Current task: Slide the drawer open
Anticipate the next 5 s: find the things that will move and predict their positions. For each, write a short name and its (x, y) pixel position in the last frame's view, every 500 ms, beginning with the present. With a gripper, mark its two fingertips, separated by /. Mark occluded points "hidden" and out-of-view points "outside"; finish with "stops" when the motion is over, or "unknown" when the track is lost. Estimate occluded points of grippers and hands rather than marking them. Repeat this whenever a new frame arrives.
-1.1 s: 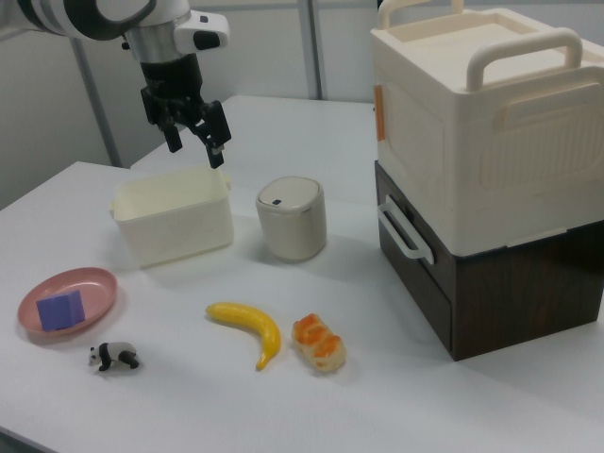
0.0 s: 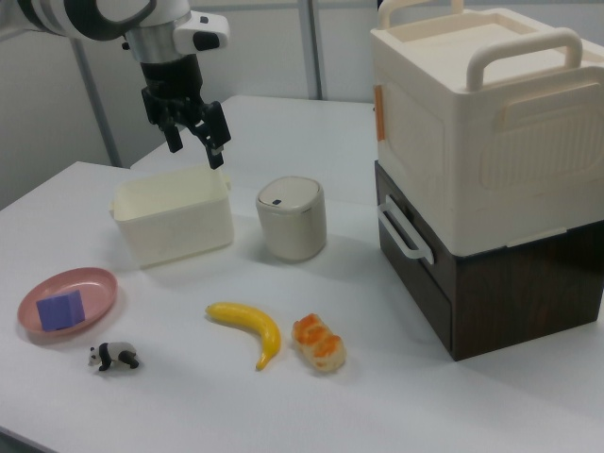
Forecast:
gripper: (217, 165)/(180, 151) (226, 166)/(184, 156) (288, 171)/(235, 176) (328, 189)/(277, 202) (361, 206)/(313, 224) (385, 228)/(338, 247) (401, 231)/(355, 252) (413, 245)/(367, 264) (420, 241)/(374, 261) (421, 242)/(376, 265) (406, 246)/(364, 267)

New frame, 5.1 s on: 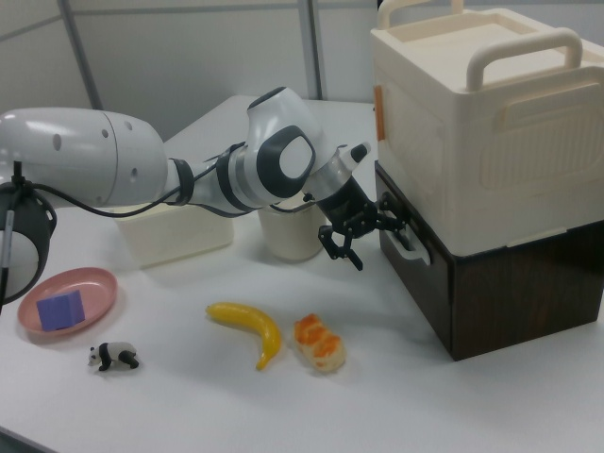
dark wooden drawer with white handle: (465, 225) (460, 226) (454, 227) (442, 230) (420, 236) (414, 238) stops
gripper: (406, 246)/(364, 267) (403, 244)/(361, 263) (381, 233)/(342, 250) (366, 234)/(327, 250) (341, 234)/(302, 250) (336, 232)/(297, 247) (342, 203)/(302, 216) (299, 186)/(257, 191) (230, 166)/(186, 160) (227, 169)/(189, 158) (229, 178)/(195, 164)

